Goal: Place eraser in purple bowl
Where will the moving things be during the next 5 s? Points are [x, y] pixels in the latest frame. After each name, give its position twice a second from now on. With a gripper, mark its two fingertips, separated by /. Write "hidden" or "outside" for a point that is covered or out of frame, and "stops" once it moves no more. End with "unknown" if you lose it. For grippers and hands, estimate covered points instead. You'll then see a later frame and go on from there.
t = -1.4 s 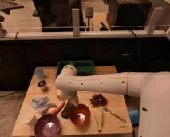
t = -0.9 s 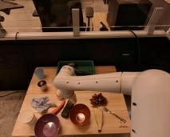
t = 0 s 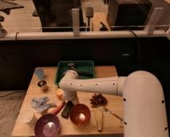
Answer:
black eraser: [67, 109] [66, 108] [65, 108] [64, 107] [63, 106] [62, 105] [61, 104] [60, 103] [60, 103] [59, 104] [58, 104]
red chili pepper: [59, 109] [59, 109] [60, 109] [60, 109] [61, 109] [61, 109] stops
robot's right gripper: [76, 105]/[61, 101] [72, 105]/[67, 104] [72, 105]/[67, 104] [70, 104]/[69, 104] [69, 102]/[68, 101] [68, 99]/[67, 98] [65, 98]/[64, 97] [64, 97]/[63, 97] [63, 96]/[62, 96] [62, 96]/[61, 95] [60, 96]/[59, 96]

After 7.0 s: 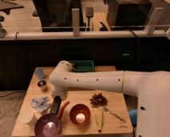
black eraser: [56, 105] [56, 106] [53, 114] [50, 120] [50, 122] [50, 123] [50, 125] stops
robot's right gripper: [58, 98]/[57, 98] [58, 99]/[57, 99] [54, 105]/[53, 105] [51, 113]/[45, 114] [55, 112]/[36, 119] stops

